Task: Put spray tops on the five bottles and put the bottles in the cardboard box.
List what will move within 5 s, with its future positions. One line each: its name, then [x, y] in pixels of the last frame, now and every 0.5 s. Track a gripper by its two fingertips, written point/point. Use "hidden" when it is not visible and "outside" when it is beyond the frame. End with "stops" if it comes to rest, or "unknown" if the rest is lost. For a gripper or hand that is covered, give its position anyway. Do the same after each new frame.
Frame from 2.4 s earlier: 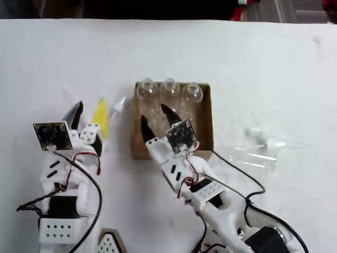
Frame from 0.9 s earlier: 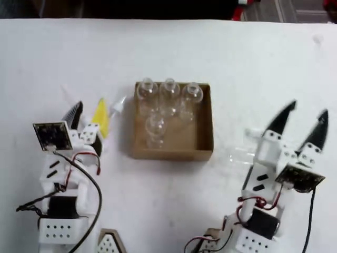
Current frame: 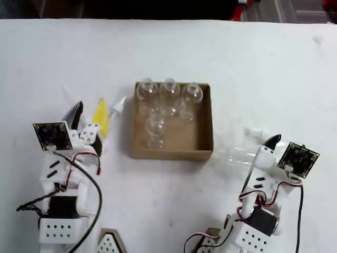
left gripper: [81, 101]/[103, 98] [81, 101]/[103, 98] [61, 98]/[72, 97] [55, 113]/[59, 113] [59, 134]/[63, 134] [48, 144]/[52, 144] [43, 148]/[47, 148] [43, 148]/[48, 148] [44, 148]/[48, 148] [44, 148]/[48, 148] [40, 149]/[44, 148]
right gripper: [281, 135]/[304, 145] [278, 138]/[297, 146] [277, 139]/[293, 146] [278, 139]/[288, 143] [277, 138]/[282, 141] [275, 137]/[280, 140] stops

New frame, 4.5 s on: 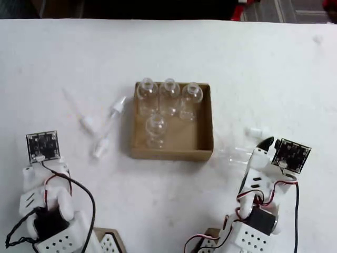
left gripper: [44, 148]/[48, 148] [40, 149]/[44, 148] stops
right gripper: [273, 137]/[278, 139] [273, 137]/[278, 139] [273, 137]/[278, 139] [272, 137]/[278, 139] [264, 136]/[274, 138] [244, 140]/[263, 134] [236, 150]/[262, 137] [237, 169]/[259, 144] [236, 174]/[253, 144] [230, 173]/[241, 143] [229, 169]/[240, 141]

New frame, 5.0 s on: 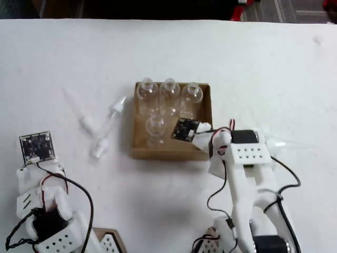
right gripper: [229, 169]/[240, 141] [232, 169]/[241, 143] [233, 168]/[240, 145] [231, 165]/[237, 147] [231, 159]/[235, 144] [233, 147]/[237, 133] [236, 143]/[243, 130] [229, 132]/[238, 122] [205, 111]/[216, 106] [186, 106]/[197, 104] [180, 116]/[189, 114]

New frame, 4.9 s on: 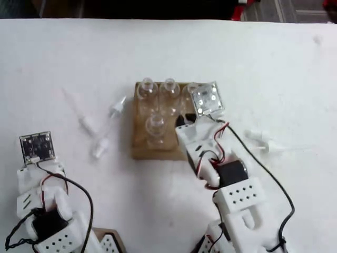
left gripper: [39, 149]/[43, 149] [39, 149]/[43, 149] [39, 149]/[43, 149] [39, 149]/[43, 149] [39, 149]/[43, 149] [36, 150]/[40, 150] [32, 152]/[37, 151] [31, 146]/[37, 146] [44, 114]/[53, 116] [79, 96]/[94, 102] [105, 96]/[123, 105]
right gripper: [180, 115]/[190, 113] [180, 118]/[189, 116] [180, 119]/[199, 114] [194, 111]/[230, 109] [227, 118]/[265, 127] [234, 122]/[269, 133] [233, 123]/[267, 135] [233, 124]/[264, 136] stops

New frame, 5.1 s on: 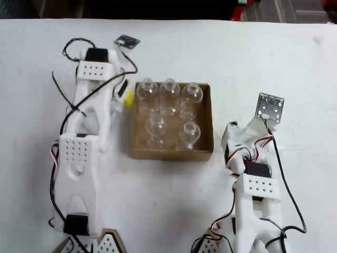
white spray top: [113, 115] [113, 115] [112, 115] [111, 114] hidden [124, 87] [131, 68] [137, 36] [130, 21] [127, 18] [133, 23]
left gripper: [109, 97]/[128, 106] [111, 98]/[129, 104] [111, 99]/[128, 104] [111, 97]/[121, 101] [111, 84]/[122, 88] [116, 76]/[127, 80] [123, 46]/[137, 46] [128, 11]/[145, 10] [122, 1]/[138, 0] [120, 1]/[134, 0] [126, 6]/[141, 4]

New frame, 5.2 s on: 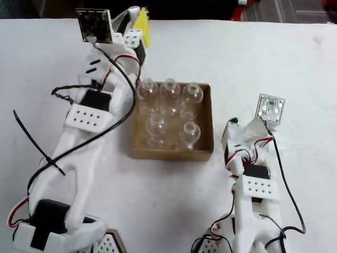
white spray top: [135, 25] [140, 40] [146, 55] [150, 68] [150, 75] [150, 82] [150, 84] [146, 79] [146, 77] [149, 79] [152, 79]
left gripper: [129, 10]/[144, 7] [135, 25]/[149, 24] [141, 41]/[155, 40] [146, 54]/[159, 55] [146, 60]/[160, 62] [146, 66]/[162, 69] [141, 67]/[170, 73] [136, 67]/[153, 69] [137, 60]/[153, 59] [139, 48]/[168, 47] [138, 42]/[175, 38]

